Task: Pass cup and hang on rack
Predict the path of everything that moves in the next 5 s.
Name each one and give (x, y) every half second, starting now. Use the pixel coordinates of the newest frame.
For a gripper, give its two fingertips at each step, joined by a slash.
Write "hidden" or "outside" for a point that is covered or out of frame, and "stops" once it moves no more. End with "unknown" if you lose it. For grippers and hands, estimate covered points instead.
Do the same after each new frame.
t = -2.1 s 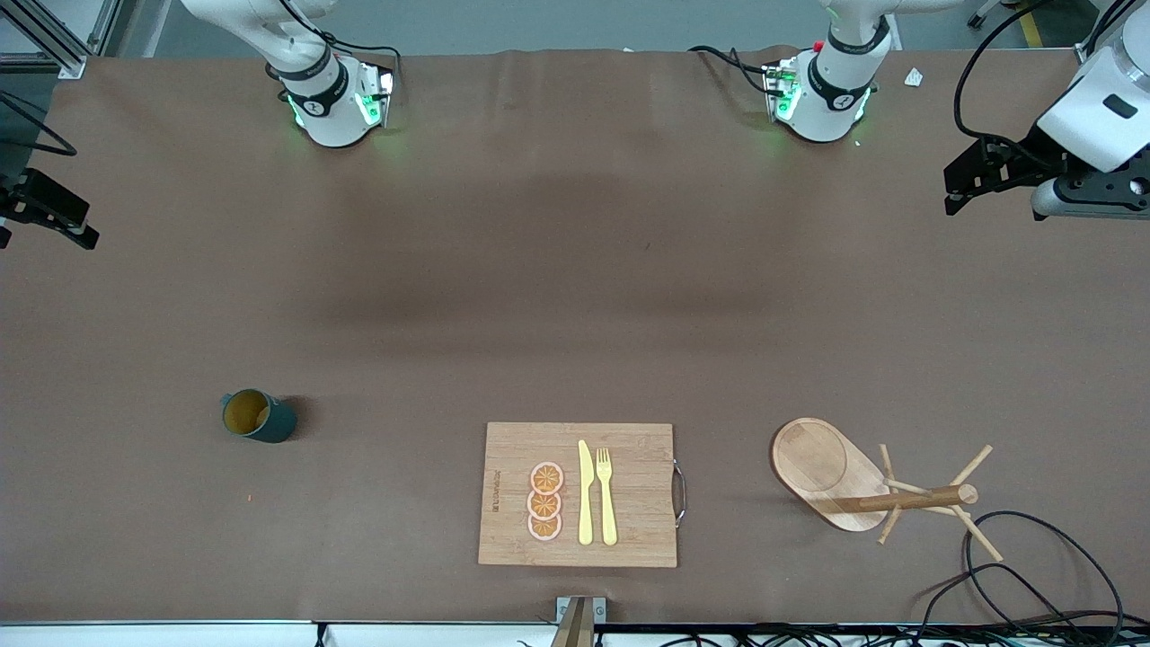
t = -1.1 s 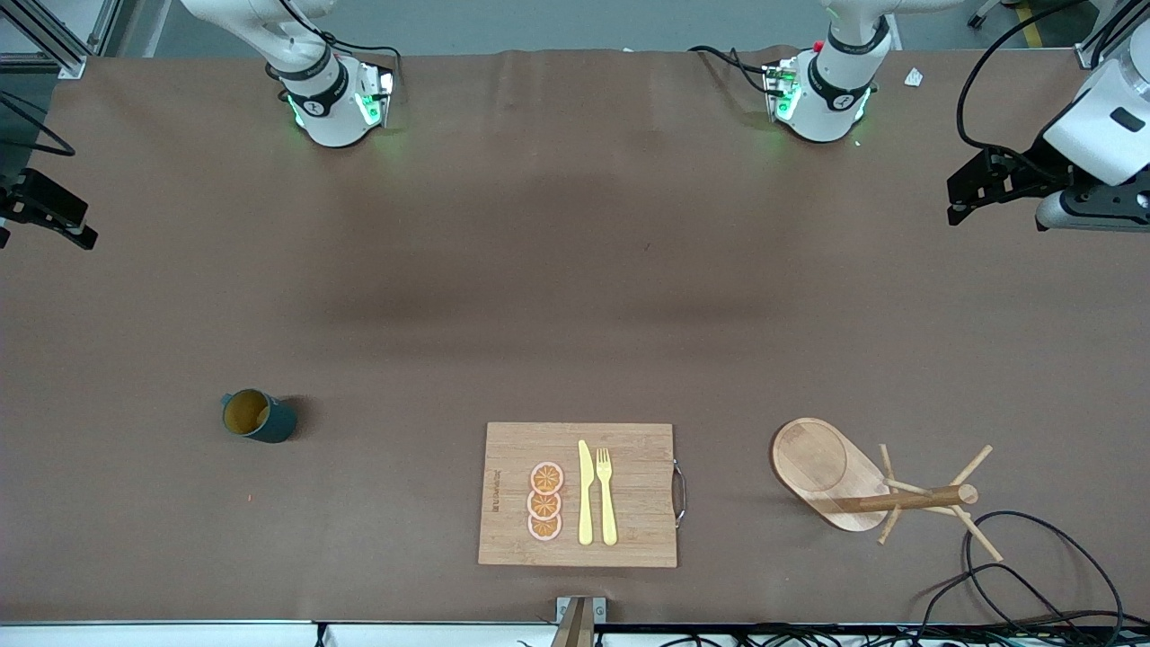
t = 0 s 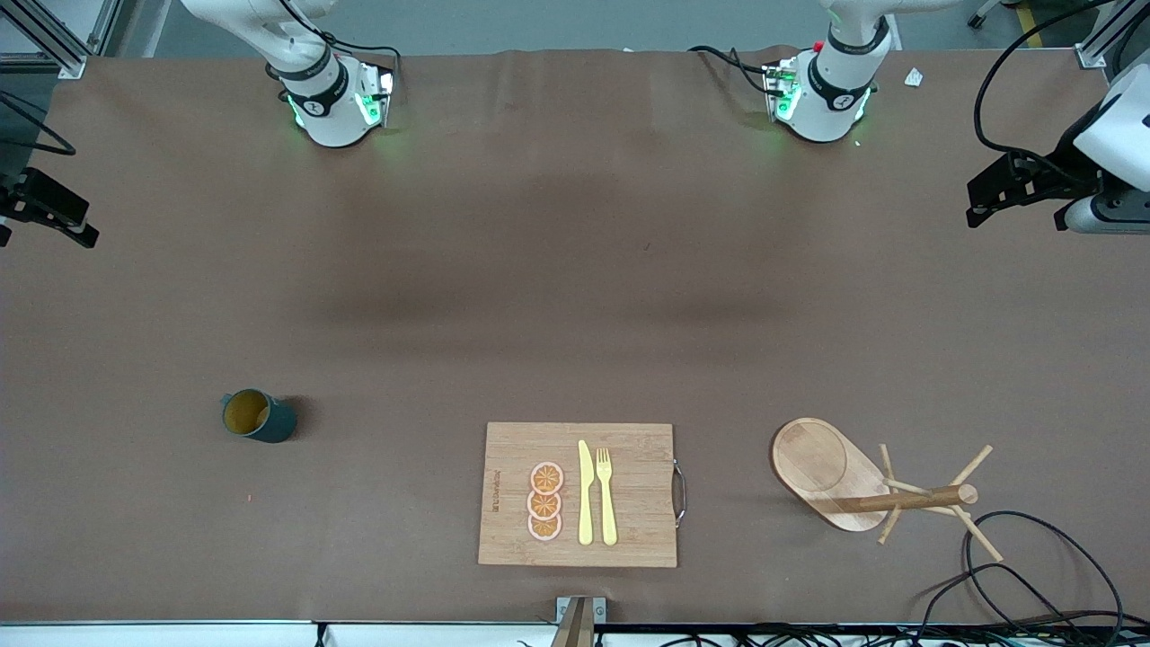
dark teal cup: (259, 417) (259, 417) (259, 417) (259, 417) (259, 417) (259, 417) (259, 417) (259, 417) (259, 417) (289, 420) (417, 380)
robot's right gripper: (12, 242)/(93, 243) (12, 242)/(94, 243) (12, 242)/(94, 243) (12, 242)/(94, 243) (30, 252)/(109, 253) (133, 331)/(197, 331) (225, 383)/(276, 383) (246, 404)/(290, 405) (274, 407)/(280, 407) (295, 414)/(297, 414) (424, 372)/(426, 371)

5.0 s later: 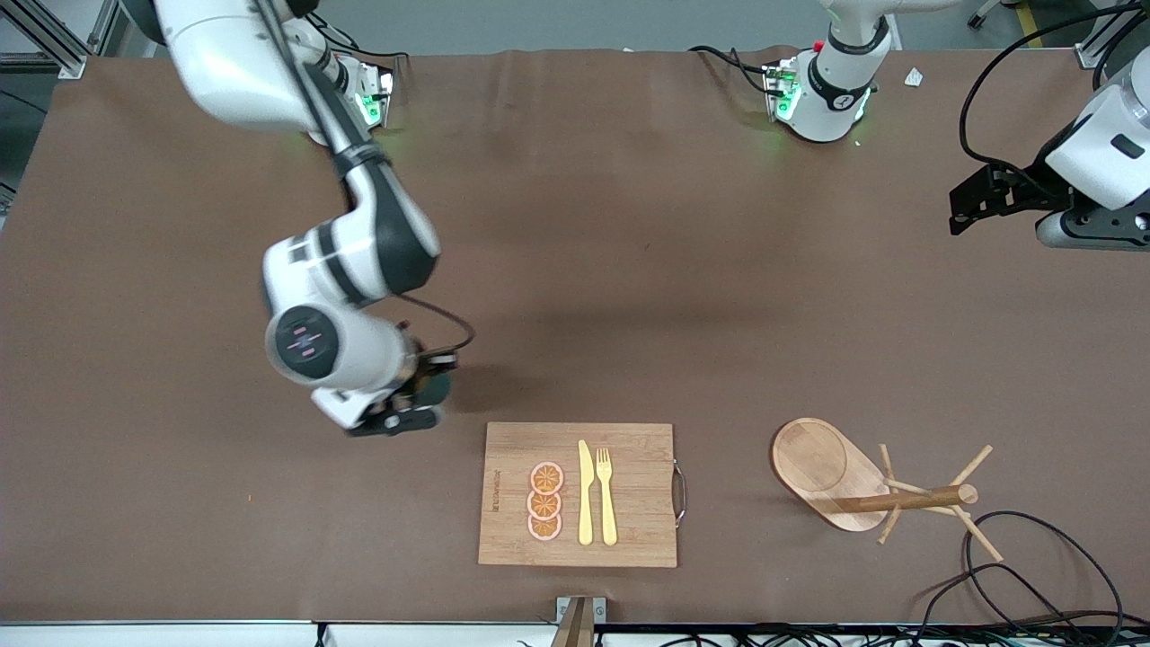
dark teal cup: (420, 379) (551, 346) (586, 338) stops
robot's left gripper: (955, 229)/(1034, 233) (954, 229)/(1033, 233) (954, 229)/(1033, 233) (953, 229)/(1033, 233) (947, 228)/(1026, 233) (840, 263)/(913, 264) (706, 263)/(773, 254) (620, 255)/(674, 237) (560, 261)/(605, 237) (540, 298)/(580, 274) (551, 314)/(580, 293)
robot's right gripper: (428, 370)/(430, 370) (564, 340)/(565, 340) (603, 327)/(607, 327) (569, 344)/(610, 348) (368, 421)/(425, 427) (195, 425)/(256, 429) (98, 385)/(161, 384) (57, 348)/(131, 345) (49, 318)/(121, 315) (45, 298)/(117, 293) (58, 256)/(129, 254)

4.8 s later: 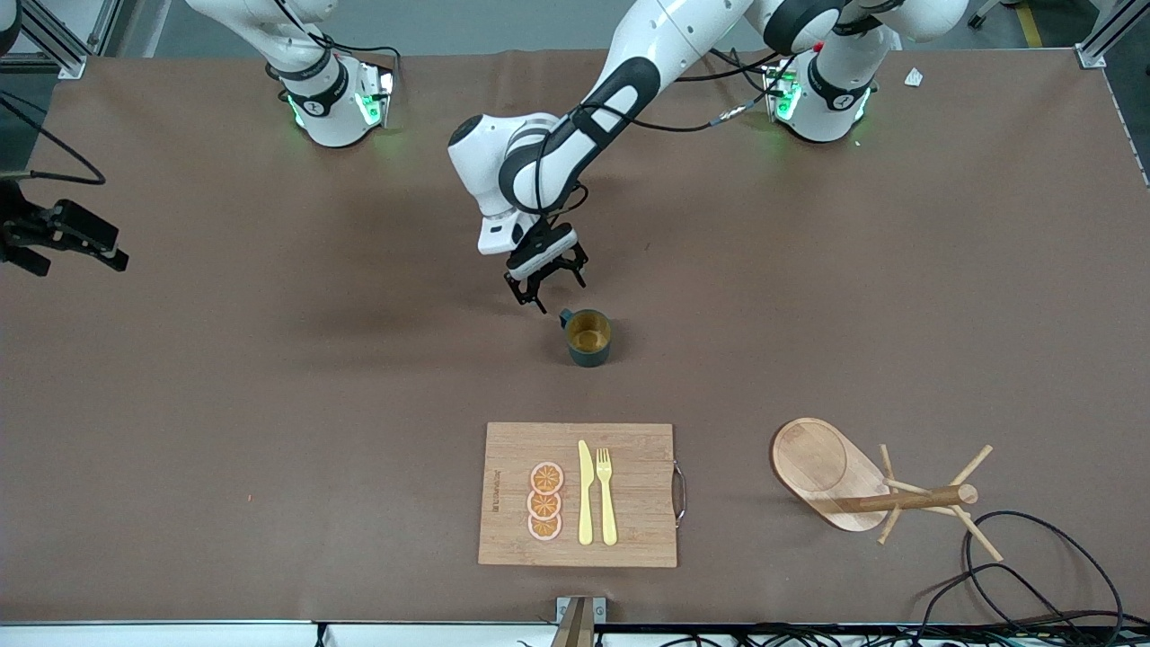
dark teal cup: (586, 338) (586, 338) (586, 338) (586, 338) (587, 340) (593, 348) (611, 360) (648, 378) (688, 401) (735, 436) (777, 463)
robot's left gripper: (546, 309)/(581, 285) (552, 321)/(579, 300) (556, 329)/(578, 311) (557, 334)/(576, 319) (561, 333)/(575, 322) (563, 333)/(571, 327) (578, 355)/(587, 348) (609, 367)/(617, 358) (653, 384)/(660, 373) (711, 422)/(713, 409) (776, 458)/(773, 443)
robot's right gripper: (52, 271)/(125, 267) (39, 253)/(114, 251) (27, 275)/(103, 276) (41, 278)/(115, 278) (33, 268)/(110, 269) (39, 260)/(117, 266) (53, 262)/(126, 266) stops

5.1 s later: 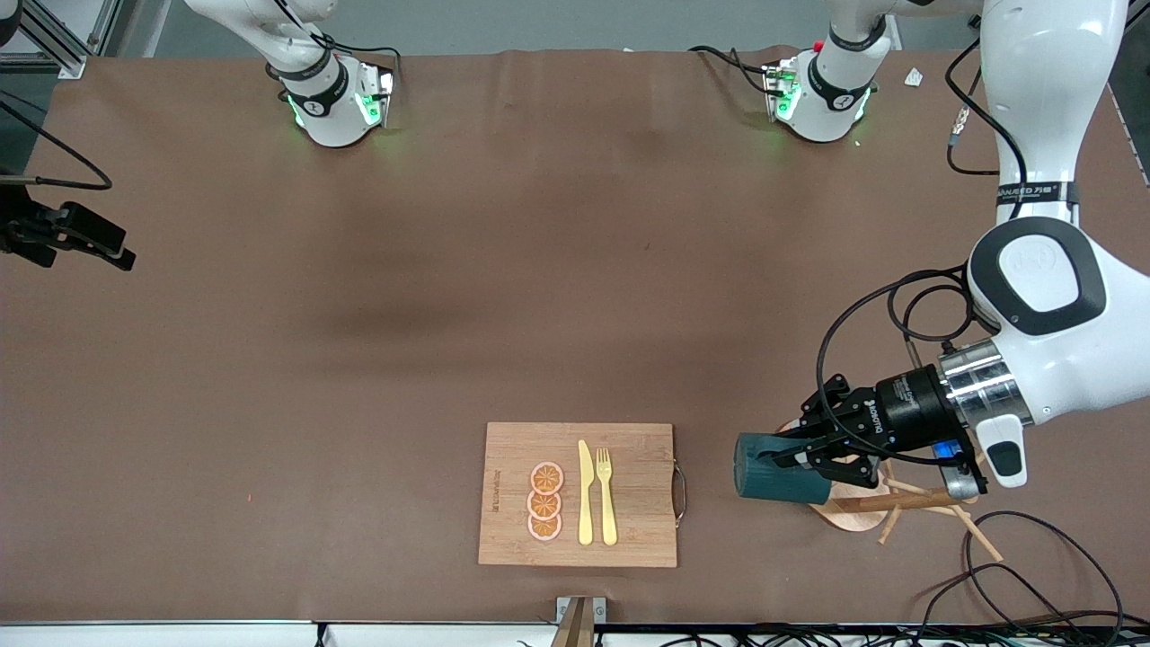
dark teal cup: (783, 467) (797, 467) (823, 470) (836, 472) (840, 473) (859, 477) (879, 479) (890, 480) (893, 480) (891, 481) (884, 484)
robot's left gripper: (776, 461)/(773, 446) (798, 453)/(797, 440) (824, 453)/(823, 440) (843, 463)/(840, 450) (845, 463)/(842, 450) (867, 468)/(863, 454) (878, 471)/(874, 457) (901, 473)/(896, 460) (898, 471)/(893, 458) stops

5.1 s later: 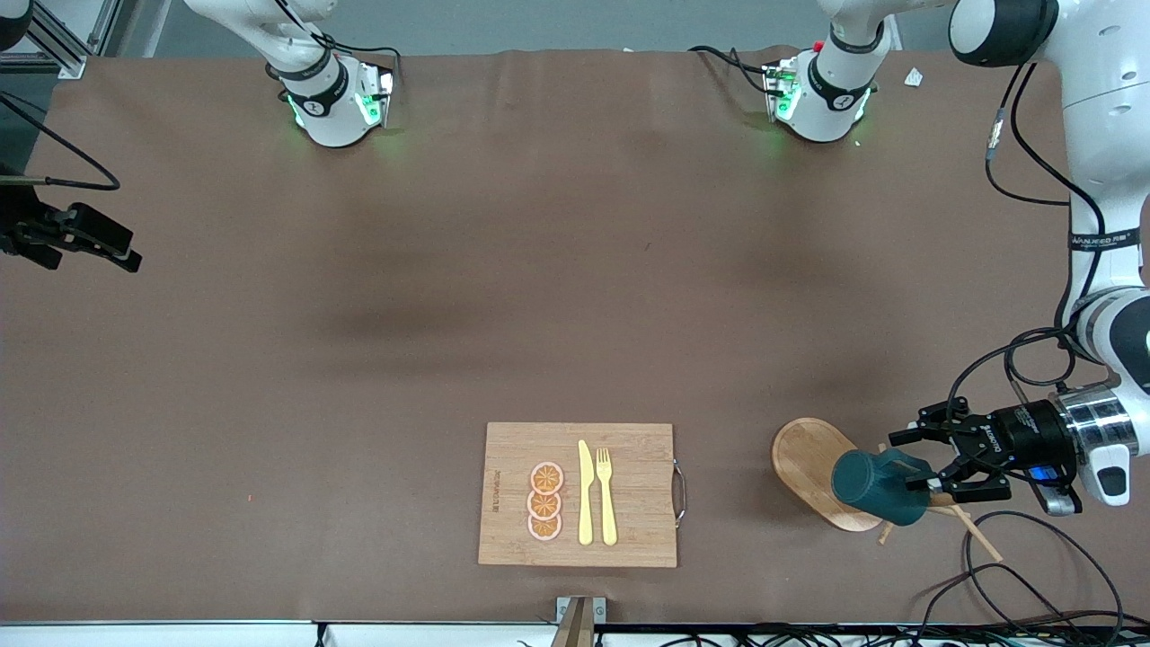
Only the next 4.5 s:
robot's left gripper: (906, 483)/(892, 444) (929, 487)/(909, 433) (883, 434)/(897, 392) (913, 369)/(978, 353) (989, 309)/(1068, 299) (1056, 237)/(1143, 232) (1027, 187)/(1108, 184) (1006, 184)/(1086, 183) (990, 188)/(1071, 188) (962, 193)/(1041, 193)

